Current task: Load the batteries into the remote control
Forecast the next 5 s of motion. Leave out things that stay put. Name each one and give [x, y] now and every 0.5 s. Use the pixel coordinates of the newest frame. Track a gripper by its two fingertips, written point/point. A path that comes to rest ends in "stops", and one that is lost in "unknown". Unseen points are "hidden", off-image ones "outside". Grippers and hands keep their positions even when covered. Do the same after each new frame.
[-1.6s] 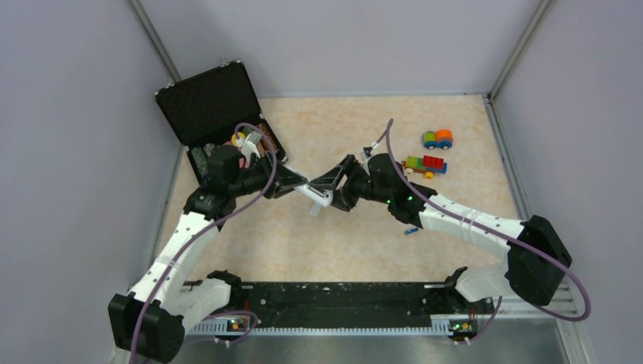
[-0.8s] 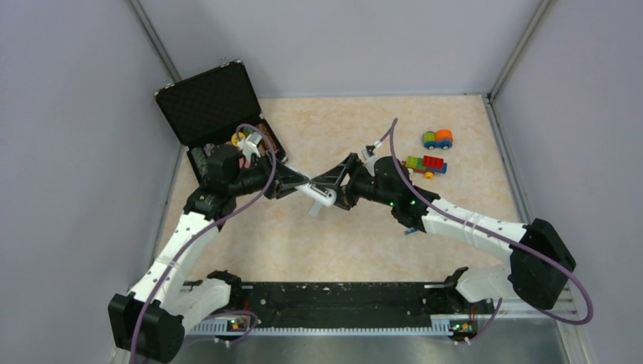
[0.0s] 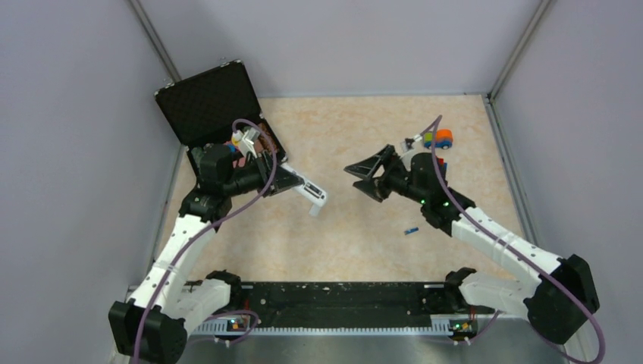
white remote control: [306, 188] [305, 188] [303, 187] [301, 187] [299, 188] [299, 188] [304, 189] [314, 190] stops
small blue battery: [411, 230] [411, 230] [411, 230] [411, 230] [411, 230] [398, 217] [376, 202] [360, 196] [363, 184] [390, 214] [393, 225]
robot's left gripper: [300, 182]/[303, 180] [295, 178]/[298, 179] [294, 181]/[298, 182] [294, 182]/[298, 182] [294, 183]/[297, 183] [293, 183]/[297, 183] [299, 184]/[302, 183] [308, 181]/[310, 181] stops
robot's right gripper: [346, 168]/[353, 182] [404, 194]/[416, 201] [412, 232]/[422, 240] [406, 231]/[414, 239] [408, 228]/[412, 233] [405, 228]/[406, 228] [365, 194]/[365, 194] [359, 199]/[359, 198] [362, 187]/[362, 186] [389, 206]/[390, 206] [395, 240]/[395, 241]

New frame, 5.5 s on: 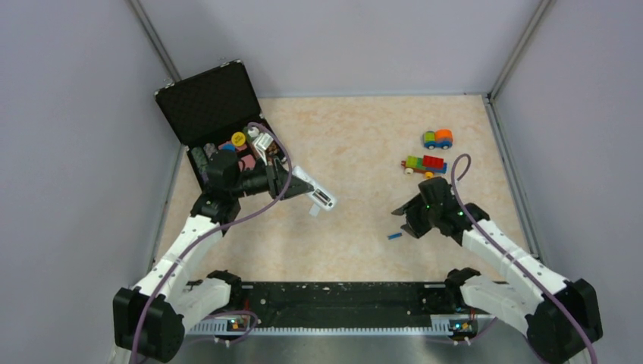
white remote control: [316, 192] [316, 192] [301, 182] [295, 178] [290, 173] [289, 173] [288, 172] [288, 172] [301, 187] [333, 205] [350, 208]
small blue battery: [395, 236] [395, 236] [395, 236] [395, 236] [395, 236] hidden hidden hidden hidden [349, 208] [357, 218]
robot's left gripper: [311, 185]/[313, 186] [311, 184]/[313, 185] [294, 176]/[297, 176] [285, 171]/[289, 170] [283, 169]/[286, 168] [282, 169]/[285, 168] [281, 167]/[284, 166] [281, 168]/[284, 167] [294, 181]/[295, 180] [331, 198]/[332, 197] [350, 201]/[351, 199]
robot's right gripper: [395, 213]/[402, 225] [384, 188]/[396, 182] [391, 235]/[396, 223] [395, 237]/[398, 225] [396, 233]/[398, 225] [393, 234]/[396, 222] [389, 236]/[391, 224] [386, 228]/[386, 227] [362, 208]/[362, 208] [345, 202]/[346, 202] [353, 217]/[354, 217]

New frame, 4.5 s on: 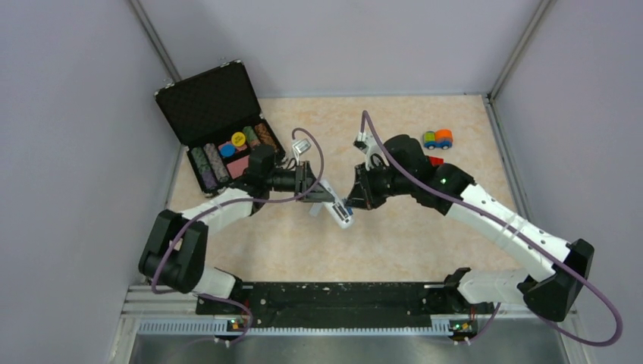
white remote control: [336, 206] [351, 208] [355, 209] [357, 214] [358, 215] [358, 216] [359, 213] [362, 203] [365, 196] stops
small blue battery: [349, 208] [358, 219] [364, 222] [365, 224] [366, 225] [366, 226] [367, 221] [369, 209] [372, 200] [373, 197] [374, 195]
robot's left gripper: [333, 199]/[334, 198] [351, 201]/[352, 199] [354, 203]/[355, 201] [357, 207]/[358, 205] [358, 208]/[358, 207] [358, 209]/[359, 207] [358, 209]/[359, 207] [362, 196]/[362, 193] [362, 187]/[362, 184] stops
robot's right gripper: [346, 204]/[346, 203] [354, 218]/[355, 218] [362, 218]/[362, 217] [360, 219]/[360, 219] [360, 219]/[361, 219] [357, 222]/[363, 218] [359, 214]/[371, 210] [377, 209]/[391, 208] [376, 206]/[381, 207] [376, 199]/[383, 200] [374, 195]/[379, 196]

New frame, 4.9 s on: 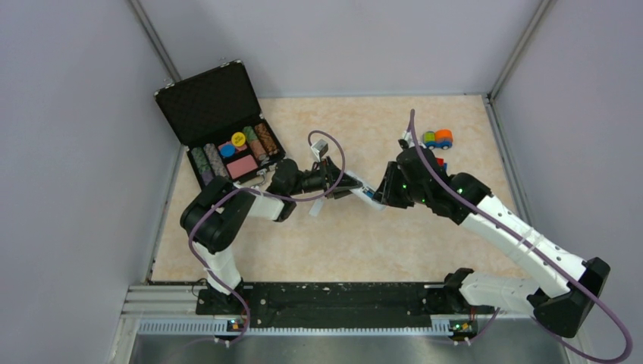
white remote control: [367, 194] [367, 194] [367, 194] [367, 194] [366, 194] [365, 193] [364, 195] [352, 196] [319, 197] [286, 197] [264, 197]
small blue battery: [374, 195] [373, 195] [373, 195] [373, 195] [372, 195] [371, 195] [371, 198] [359, 200] [327, 200] [295, 199] [273, 199]
robot's left gripper: [362, 187]/[363, 183] [362, 186]/[363, 183] [362, 187]/[363, 183] [362, 187]/[363, 184] [362, 186]/[362, 183] [362, 186]/[362, 183] [363, 189]/[363, 187] [354, 188]/[356, 187] [291, 178]/[294, 176] [259, 192]/[263, 188] [256, 197]/[260, 193]
robot's right gripper: [374, 196]/[379, 197] [374, 195]/[378, 195] [377, 197]/[379, 198] [377, 198]/[379, 199] [375, 197]/[377, 198] [375, 199]/[375, 199] [370, 200]/[371, 200] [367, 182]/[372, 184] [349, 196]/[354, 196] [323, 204]/[330, 200] [319, 203]/[324, 199]

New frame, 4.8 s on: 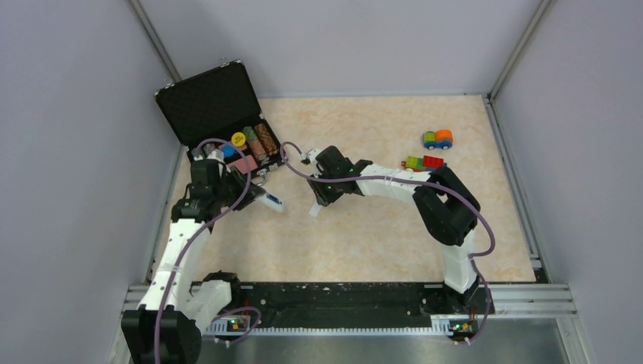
white remote control: [264, 197] [263, 198] [262, 199] [268, 201] [288, 199] [308, 188] [313, 179] [313, 187] [313, 199] [312, 205] [310, 211]
small blue battery: [273, 199] [272, 200] [271, 201] [277, 203] [297, 202] [315, 190] [320, 180] [321, 189] [321, 201] [321, 207] [318, 213]
white battery cover: [316, 208] [316, 207] [316, 205] [319, 198] [327, 180] [335, 162] [331, 165] [323, 172] [324, 177] [330, 196] [335, 216]
robot's left gripper: [258, 195]/[263, 191] [253, 198]/[257, 193] [255, 197]/[259, 192] [261, 198]/[265, 194] [283, 196]/[285, 192] [302, 182]/[303, 177] [308, 172]/[308, 166] [309, 181]/[310, 177] [307, 189]/[309, 185] [307, 198]/[311, 195] [307, 214]/[311, 211]
robot's right gripper: [319, 202]/[324, 198] [320, 201]/[323, 198] [319, 199]/[322, 196] [321, 195]/[321, 195] [336, 164]/[336, 164] [348, 149]/[349, 148] [337, 156]/[337, 155] [331, 163]/[331, 163] [330, 165]/[331, 165] [344, 185]/[344, 185] [345, 213]/[345, 213]

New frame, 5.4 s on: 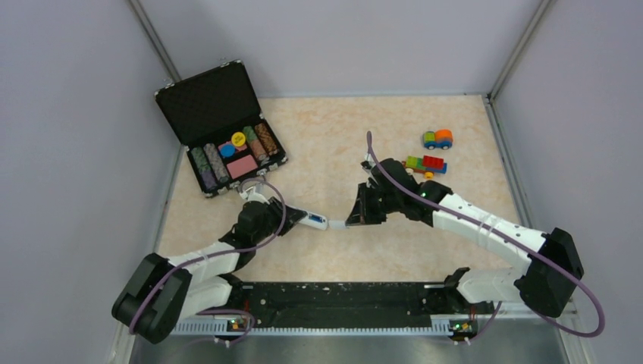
white battery cover: [338, 224] [339, 225] [338, 224] [334, 213] [333, 205] [332, 202] [330, 193] [327, 176] [330, 174] [334, 175] [337, 164]
robot's left gripper: [302, 216]/[305, 213] [281, 228]/[292, 215] [264, 231]/[275, 216] [306, 200]/[316, 188] [328, 206]/[332, 203] [329, 202]/[330, 202] [328, 195]/[328, 195] [323, 174]/[323, 174] [331, 173]/[331, 173] [334, 170]/[336, 175] [331, 163]/[345, 197]
robot's right gripper: [348, 222]/[348, 222] [348, 224]/[348, 224] [348, 226]/[348, 227] [343, 208]/[344, 208] [340, 201]/[340, 201] [339, 200]/[339, 200] [340, 188]/[352, 190] [334, 181]/[342, 191] [335, 169]/[338, 178] [339, 169]/[339, 170] [342, 158]/[342, 159]

